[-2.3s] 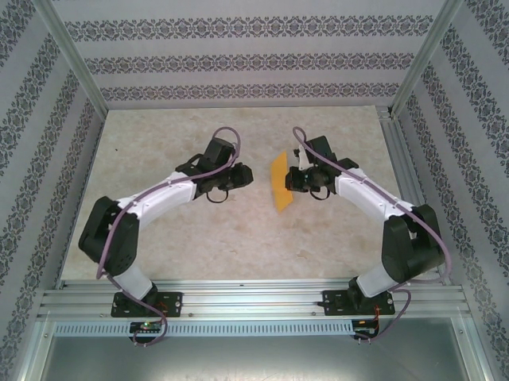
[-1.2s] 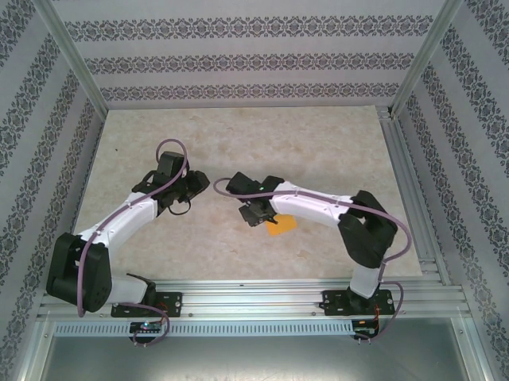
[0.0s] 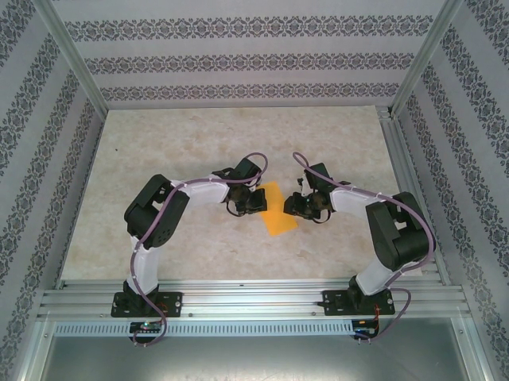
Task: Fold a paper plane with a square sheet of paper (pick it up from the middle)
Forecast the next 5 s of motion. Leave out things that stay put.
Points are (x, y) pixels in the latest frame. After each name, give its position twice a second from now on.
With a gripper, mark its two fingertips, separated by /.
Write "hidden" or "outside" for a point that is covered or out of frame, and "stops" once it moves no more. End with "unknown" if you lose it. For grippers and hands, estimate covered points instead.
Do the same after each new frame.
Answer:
robot's left gripper: (263, 211)/(265, 211) (264, 211)/(265, 211) (263, 211)/(266, 210) (266, 215)/(273, 216) (272, 226)/(284, 232) (275, 228)/(287, 236) (264, 215)/(268, 216) (266, 221)/(267, 222) (266, 221)/(267, 221) (266, 220)/(274, 223) (280, 222)/(293, 232)

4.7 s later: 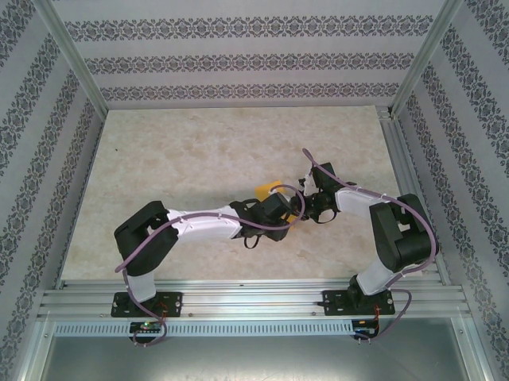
robot's left gripper: (271, 222)/(282, 228) (281, 225)/(293, 235) (282, 223)/(287, 227) (281, 223)/(282, 224) (268, 214)/(269, 214) (269, 213)/(270, 214) (267, 212)/(267, 213) stops
robot's right gripper: (284, 213)/(285, 214) (283, 213)/(285, 214) (282, 211)/(285, 212) (283, 206)/(287, 210) (287, 202)/(293, 206) (279, 209)/(281, 210) (276, 215)/(277, 215) (270, 217)/(271, 218) (268, 219)/(269, 219) stops

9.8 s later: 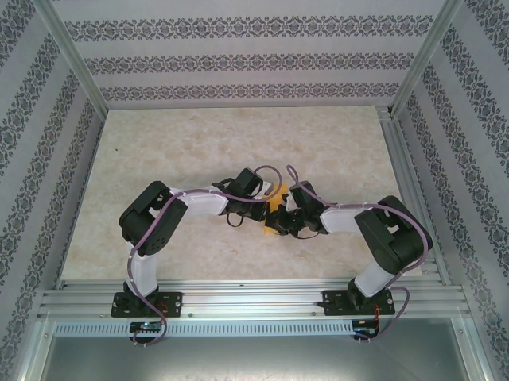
robot's right gripper: (263, 227)/(265, 228) (262, 229)/(264, 230) (263, 232)/(263, 232) (263, 225)/(264, 226) (267, 219)/(267, 220) (266, 218)/(267, 219) (272, 219)/(273, 220) (271, 221)/(272, 222) (274, 213)/(275, 214) (275, 216)/(276, 216) (276, 208)/(277, 209)

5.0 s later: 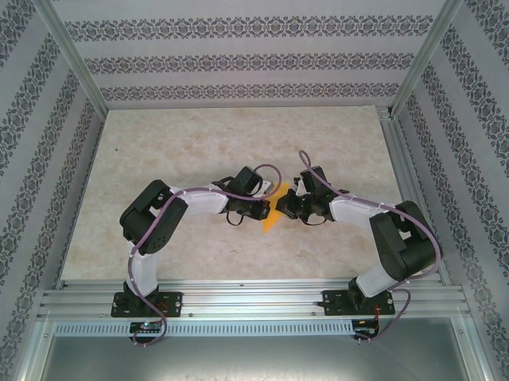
robot's left gripper: (267, 214)/(267, 214) (268, 213)/(268, 213) (269, 213)/(269, 213) (269, 213)/(269, 213) (269, 213)/(269, 213) (269, 213)/(270, 213) (269, 213)/(270, 213) (269, 213)/(270, 213) (267, 212)/(271, 213) (263, 192)/(268, 192) (268, 208)/(269, 208)
robot's right gripper: (275, 210)/(276, 210) (279, 211)/(280, 212) (281, 208)/(282, 209) (282, 211)/(283, 212) (284, 202)/(286, 203) (285, 206)/(287, 207) (285, 204)/(286, 205) (287, 199)/(289, 200) (288, 201)/(289, 202) (285, 199)/(287, 200) (281, 205)/(282, 206)

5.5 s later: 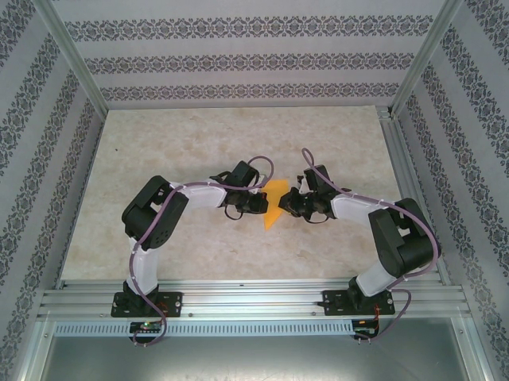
robot's right gripper: (278, 207)/(280, 208) (278, 202)/(279, 203) (283, 200)/(284, 201) (285, 200)/(286, 201) (285, 194)/(287, 195) (286, 198)/(288, 199) (279, 208)/(280, 209) (271, 213)/(272, 214) (270, 220)/(271, 221) (265, 226)/(266, 226) (265, 228)/(266, 229)

